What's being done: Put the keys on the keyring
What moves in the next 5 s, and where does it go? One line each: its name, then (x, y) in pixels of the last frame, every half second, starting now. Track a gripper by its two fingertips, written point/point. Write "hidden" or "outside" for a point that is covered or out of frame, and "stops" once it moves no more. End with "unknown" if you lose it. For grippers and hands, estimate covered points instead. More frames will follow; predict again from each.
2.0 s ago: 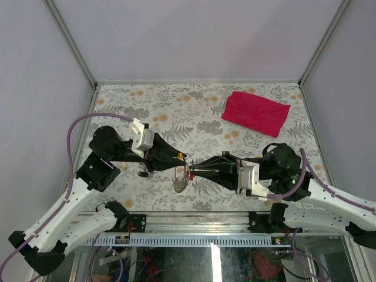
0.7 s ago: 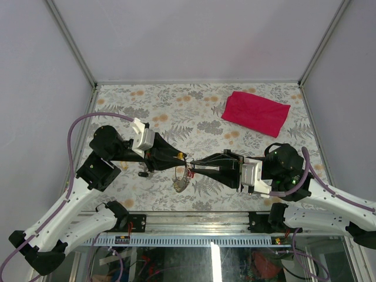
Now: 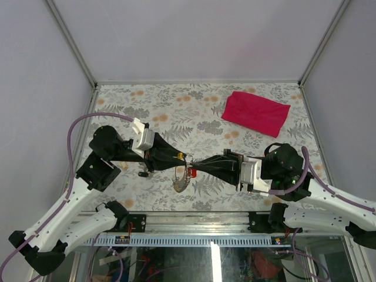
metal keyring with tagged keys: (183, 175) (183, 175) (183, 175) (183, 175) (185, 173) (190, 170) (199, 157) (196, 157) (197, 154) (199, 151) (201, 153)
robot's left gripper: (187, 157)/(187, 161) (187, 157)/(186, 161) (187, 158)/(187, 162) (187, 159)/(187, 163) (181, 155)/(182, 161) (181, 153)/(182, 160) (182, 142)/(184, 155) (180, 131)/(186, 144) (175, 127)/(181, 138) (184, 137)/(189, 149) (192, 140)/(196, 149)
robot's right gripper: (191, 165)/(191, 165) (191, 164)/(191, 164) (192, 165)/(192, 165) (189, 163)/(189, 163) (191, 161)/(191, 161) (195, 156)/(195, 156) (198, 144)/(198, 144) (199, 141)/(199, 141) (202, 137)/(202, 137) stops

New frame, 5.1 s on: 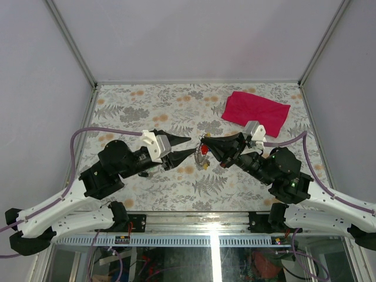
metal keyring with tagged keys: (201, 153) (202, 152) (202, 152) (200, 153) (200, 153) (201, 151) (202, 151) (200, 149) (200, 146) stops
robot's left gripper: (193, 140)/(197, 149) (196, 143)/(200, 151) (197, 143)/(200, 150) (197, 142)/(200, 148) (199, 145)/(201, 151) (199, 146)/(201, 151) (200, 145)/(203, 154) (202, 147)/(204, 153) (201, 149)/(201, 150) stops
robot's right gripper: (202, 138)/(202, 138) (202, 138)/(202, 138) (202, 138)/(202, 138) (201, 138)/(201, 138) (201, 138)/(201, 138) (201, 138)/(201, 138) (201, 138)/(201, 138) (201, 138)/(201, 138) (201, 138)/(201, 138) (202, 138)/(202, 138) (207, 138)/(211, 133)

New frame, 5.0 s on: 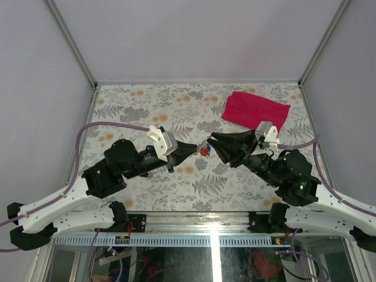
metal keyring with tagged keys: (202, 147) (202, 147) (200, 147) (199, 147) (199, 148) (199, 148) (199, 152) (200, 165) (199, 171) (194, 172) (196, 175)
robot's left gripper: (199, 147)/(199, 148) (199, 145)/(199, 146) (198, 145)/(198, 145) (199, 144)/(199, 144) (199, 144)/(199, 144) (199, 144)/(199, 144) (199, 147)/(200, 149) (188, 144)/(193, 154) (188, 154)/(190, 164) (193, 161)/(194, 168) (196, 167)/(197, 170)
robot's right gripper: (208, 138)/(212, 133) (214, 148)/(218, 141) (201, 153)/(202, 148) (200, 150)/(201, 145) (200, 145)/(201, 143) (201, 142)/(201, 142) (200, 144)/(200, 144) (202, 152)/(202, 152) (200, 162)/(200, 162) (198, 164)/(198, 164) (197, 168)/(197, 168)

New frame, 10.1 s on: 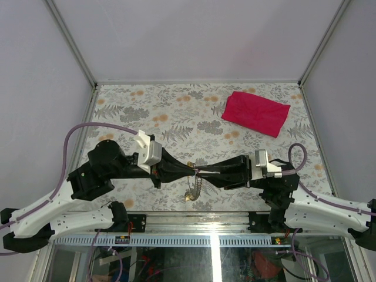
metal keyring with tagged keys: (194, 183) (191, 179) (190, 177) (191, 177) (189, 177) (188, 177) (187, 177) (188, 179) stops
robot's left gripper: (196, 172)/(196, 172) (191, 167)/(191, 167) (190, 169)/(190, 169) (189, 169)/(189, 169) (188, 169)/(188, 169) (187, 168)/(188, 171) (173, 164)/(175, 173) (180, 165)/(181, 172) (187, 168)/(187, 175) (191, 170)/(191, 174) (191, 172)/(191, 172)
robot's right gripper: (197, 173)/(197, 168) (200, 171)/(202, 163) (196, 172)/(198, 164) (193, 171)/(194, 164) (190, 169)/(190, 165) (188, 168)/(188, 168) (187, 172)/(187, 172) (187, 170)/(187, 170) (190, 169)/(190, 169) stops

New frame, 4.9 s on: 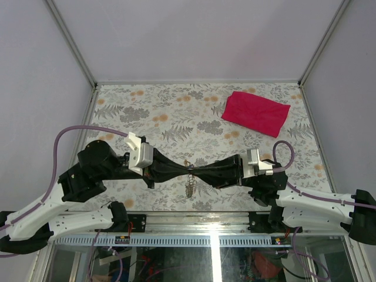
metal keyring with tagged keys: (190, 179) (191, 180) (192, 180) (191, 180) (191, 183) (191, 182) (193, 182) (196, 183) (199, 183) (212, 168) (207, 173)
robot's left gripper: (191, 172)/(191, 172) (194, 172)/(194, 172) (194, 172)/(194, 172) (191, 173)/(191, 173) (191, 175)/(191, 175) (187, 171)/(188, 178) (190, 170)/(191, 177) (191, 171)/(192, 178) (190, 159)/(193, 163) (166, 148)/(171, 149) (144, 155)/(150, 154)
robot's right gripper: (190, 170)/(190, 169) (198, 173)/(198, 167) (195, 177)/(196, 171) (193, 177)/(193, 171) (190, 175)/(191, 172) (189, 173)/(189, 173) (192, 174)/(192, 174) (197, 177)/(197, 177) (199, 173)/(199, 173) (212, 163)/(212, 163) (212, 167)/(212, 167)

